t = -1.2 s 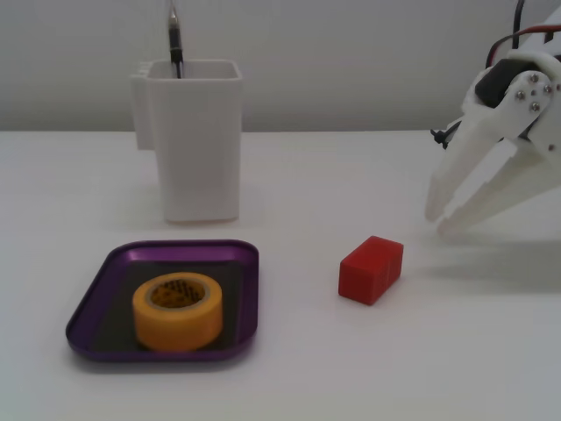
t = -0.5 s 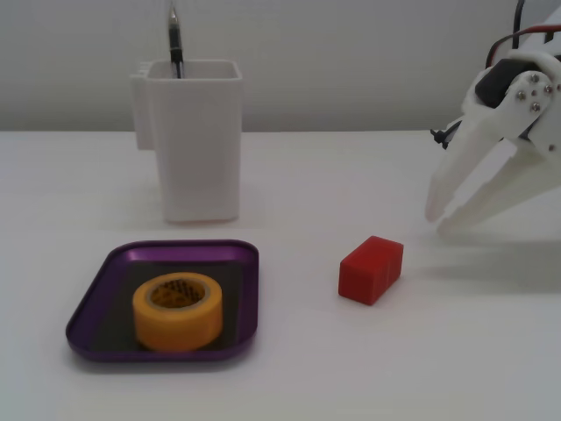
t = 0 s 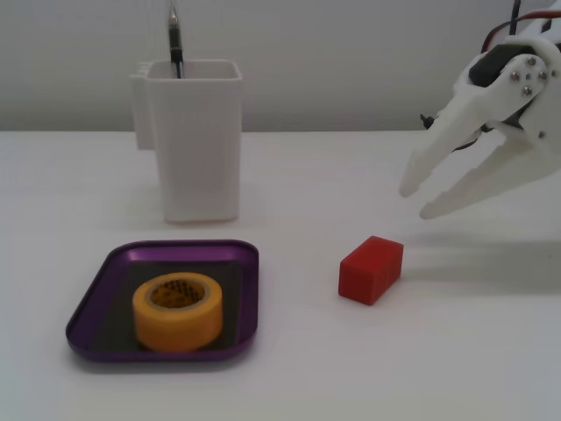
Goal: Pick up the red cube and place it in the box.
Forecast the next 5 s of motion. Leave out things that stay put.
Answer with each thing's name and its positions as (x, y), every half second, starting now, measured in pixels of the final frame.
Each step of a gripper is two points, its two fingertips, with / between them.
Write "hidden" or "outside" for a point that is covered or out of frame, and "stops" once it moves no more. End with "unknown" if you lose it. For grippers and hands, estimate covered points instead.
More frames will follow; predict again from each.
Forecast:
red block: (371, 269) (371, 269) (371, 269) (371, 269) (374, 270) (376, 260) (318, 196) (256, 224) (220, 237) (200, 246) (182, 256)
white robot gripper: (404, 194)/(422, 216) (393, 139)/(420, 164) (318, 175)/(396, 205) (332, 246)/(417, 269) (339, 275)/(411, 288) (347, 263)/(400, 273) (283, 200)/(336, 218) (223, 227)/(273, 247) (193, 239)/(239, 257) (181, 235)/(239, 257) (172, 230)/(245, 256)

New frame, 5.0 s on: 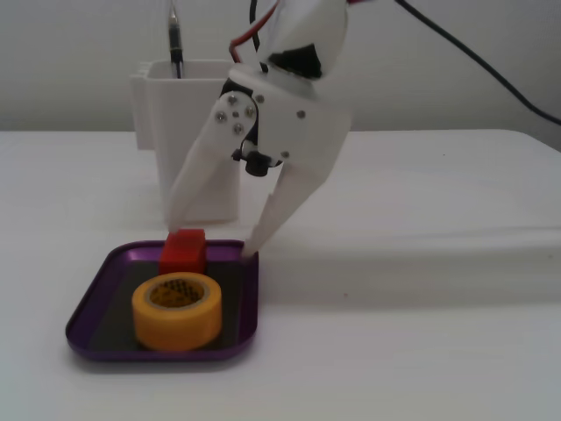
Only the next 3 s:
white robot gripper: (172, 230)/(245, 256) outside outside outside (437, 224)/(446, 237) stops

